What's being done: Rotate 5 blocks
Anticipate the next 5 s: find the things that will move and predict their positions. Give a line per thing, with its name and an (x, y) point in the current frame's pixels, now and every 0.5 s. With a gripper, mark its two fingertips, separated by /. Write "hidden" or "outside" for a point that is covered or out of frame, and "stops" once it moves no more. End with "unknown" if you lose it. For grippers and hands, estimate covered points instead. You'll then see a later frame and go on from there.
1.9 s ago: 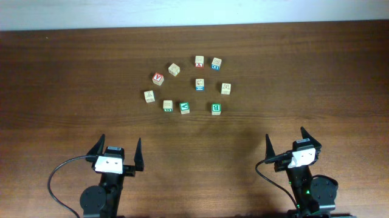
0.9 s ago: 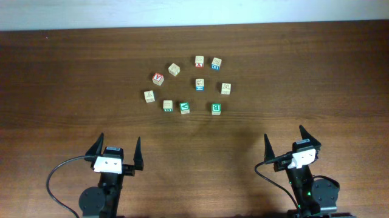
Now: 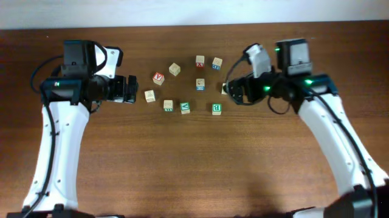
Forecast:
green B block: (216, 109) (216, 109) (219, 118) (222, 128) (222, 130) stops
green V block: (185, 108) (185, 108) (185, 108) (185, 108) (196, 120) (208, 129) (211, 131) (211, 131) (213, 132) stops
picture block with green side: (168, 106) (168, 106) (168, 106) (168, 106) (168, 106) (168, 106) hidden (188, 115) (196, 125) (201, 131) (201, 131)
picture block with red E side: (226, 88) hidden hidden hidden (226, 88) hidden hidden (226, 88) (226, 88) (227, 89) (231, 106)
robot's right gripper: (225, 88)/(247, 77) (212, 103)/(225, 103) (218, 120)/(223, 120) (188, 91)/(202, 89) (189, 113)/(195, 112) (206, 131)/(217, 130) (162, 100)/(176, 99) (187, 113)/(194, 113) (196, 133)/(205, 131) (220, 79)/(234, 80) (232, 95)/(239, 95)

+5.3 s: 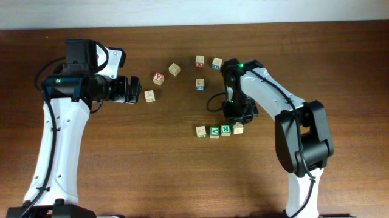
green B block: (226, 130) (224, 130) (222, 131) (222, 131) (222, 131) (222, 131) (222, 131) (221, 132) (221, 132) hidden (238, 130)
green V block: (215, 132) (213, 133) (212, 134) (212, 134) (213, 134) (213, 134) (213, 134) (213, 134) (214, 133) (218, 132) (229, 131)
picture block with green side: (201, 131) (201, 131) (201, 131) (201, 131) (203, 135) (203, 136) (204, 137) (204, 137) hidden hidden (220, 131)
picture block with red E side: (238, 128) (236, 128) (234, 128) (233, 128) (233, 128) (233, 128) hidden hidden (230, 131) hidden hidden
picture block with blue side: (200, 85) hidden hidden (187, 124) (191, 130) (192, 132) hidden hidden (187, 135) (192, 134) (211, 130)
robot's left gripper: (111, 85)/(141, 89) (111, 85)/(141, 89) (111, 85)/(141, 89) (111, 85)/(141, 89) (111, 85)/(141, 89) (111, 85)/(141, 89) (111, 85)/(141, 89) (111, 86)/(141, 90) (111, 87)/(141, 90) (77, 95)/(109, 85) (77, 95)/(109, 85)
robot's right gripper: (233, 125)/(240, 124) (227, 124)/(240, 122) (194, 80)/(203, 78) (180, 113)/(186, 112) (185, 132)/(195, 130) (199, 123)/(201, 122) (195, 132)/(196, 131) (197, 139)/(198, 139) (207, 128)/(207, 128) (183, 132)/(183, 132) (206, 126)/(206, 126)

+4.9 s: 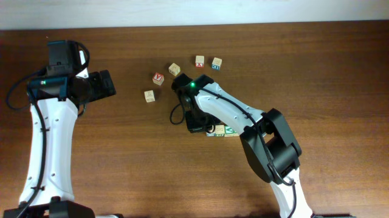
robot's left gripper: (77, 95)/(109, 85) (109, 94)/(139, 89) (117, 90)/(147, 86) (117, 90)/(147, 86) (117, 90)/(147, 86) (117, 90)/(147, 86) (117, 90)/(147, 86) (128, 92)/(136, 91) (192, 124)/(192, 124) (201, 128)/(201, 128) (206, 130)/(206, 130)
robot's right gripper: (204, 130)/(204, 130) (250, 115)/(250, 115) (243, 121)/(243, 121) (216, 109)/(216, 109) (218, 122)/(218, 122) (210, 116)/(211, 116) (209, 123)/(209, 123) (253, 87)/(255, 87) (268, 117)/(268, 117) (266, 121)/(266, 121) (266, 123)/(266, 123)

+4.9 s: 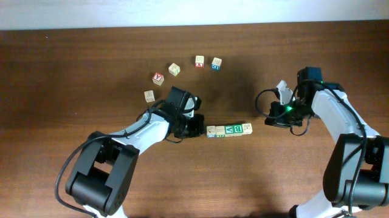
green B block: (238, 130) (239, 130) (241, 130) (240, 130) (239, 130) (239, 130) (238, 130) (238, 130) (234, 130) (230, 128) (222, 124)
green V block: (229, 131) (230, 131) (233, 131) (231, 131) (230, 131) (230, 131) (229, 131) (229, 131) (225, 130) (221, 129) (214, 125)
picture block with green side: (220, 131) (221, 132) (223, 132) (222, 132) (221, 131) (220, 131) (220, 131) (220, 131) (216, 130) (212, 128) (205, 127)
picture block with red E side: (247, 128) (248, 128) (250, 128) (249, 129) (248, 129) (248, 130) (248, 130) (247, 130) (244, 130) (239, 128) (232, 123)
picture block with blue side: (211, 131) (212, 132) (214, 132) (213, 132) (212, 131) (211, 131) (211, 131) (211, 131) (207, 129) (203, 128) (197, 128)
robot's left gripper: (205, 130)/(205, 130) (209, 133)/(209, 133) (209, 132)/(209, 132) (208, 131)/(208, 131) (207, 130)/(207, 130) (207, 129)/(207, 129) (205, 129)/(205, 129) (206, 129)/(206, 129) (203, 128)/(203, 128) (201, 127)/(201, 127) (194, 127)/(194, 127)
robot's right gripper: (266, 122)/(266, 122) (263, 127)/(264, 127) (259, 125)/(259, 125) (255, 129)/(255, 129) (253, 129)/(253, 129) (253, 129)/(253, 129) (251, 126)/(251, 127) (255, 130)/(255, 130) (248, 130)/(248, 130) (246, 127)/(246, 127) (236, 121)/(236, 121)

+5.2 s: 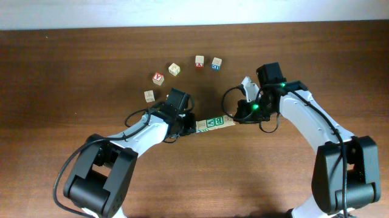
green B block: (219, 122) (215, 120) (215, 128) (210, 130) (211, 130) (212, 130) (212, 130) (213, 130) (212, 131) (206, 129) (196, 125)
green V block: (211, 124) (207, 122) (205, 129) (202, 130) (202, 130) (203, 130) (203, 131) (204, 131) (203, 131) (198, 129) (188, 126)
picture block with green side: (202, 126) (198, 125) (196, 130) (193, 130) (193, 130) (194, 131) (194, 131) (194, 131) (194, 131) (189, 130) (181, 128)
picture block with red E side: (229, 121) (224, 117) (224, 127) (219, 130) (220, 130) (221, 130) (222, 130) (222, 130) (221, 131) (216, 129) (205, 123)
picture block with blue side: (194, 128) (191, 128) (188, 131) (184, 130) (184, 130) (185, 130) (185, 130) (186, 130) (185, 130) (180, 129) (174, 129)
robot's left gripper: (192, 127)/(192, 127) (189, 127)/(189, 127) (184, 129)/(184, 129) (179, 130)/(179, 130) (179, 128)/(179, 128) (179, 128)/(179, 128) (180, 128)/(180, 128) (180, 128)/(180, 128) (180, 129)/(180, 129) (177, 129)/(177, 129) (171, 128)/(171, 128)
robot's right gripper: (234, 119)/(234, 119) (227, 115)/(227, 115) (227, 127)/(227, 127) (225, 132)/(225, 132) (230, 126)/(230, 126) (230, 126)/(230, 126) (237, 129)/(237, 129) (227, 131)/(228, 131) (226, 132)/(227, 132) (223, 129)/(223, 129) (212, 122)/(212, 122)

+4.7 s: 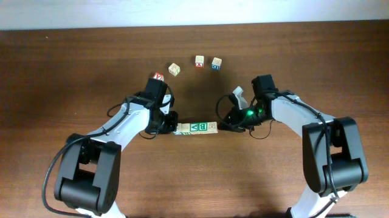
green B block: (203, 128) (191, 123) (182, 121) (176, 121) stops
green V block: (194, 128) (184, 125) (179, 124) (176, 124) stops
picture block with green side: (186, 129) (177, 127) stops
picture block with red E side: (212, 127) (199, 120) (185, 117) (175, 117) stops
robot's left gripper: (174, 128)/(174, 128) (168, 128)/(168, 128) (171, 126)/(171, 126) (155, 121)/(155, 121) (152, 120)/(152, 120) (152, 120)/(152, 120) (151, 119)/(151, 119) (103, 109)/(124, 96) stops
robot's right gripper: (218, 128)/(218, 128) (205, 119)/(205, 119) (184, 121)/(184, 121) (180, 116)/(180, 116) (175, 117)/(176, 116) (168, 118)/(176, 115) (166, 114)/(177, 108) (247, 98)/(282, 89) (290, 79)/(331, 74) (283, 122)/(319, 117) (276, 133)/(309, 129)

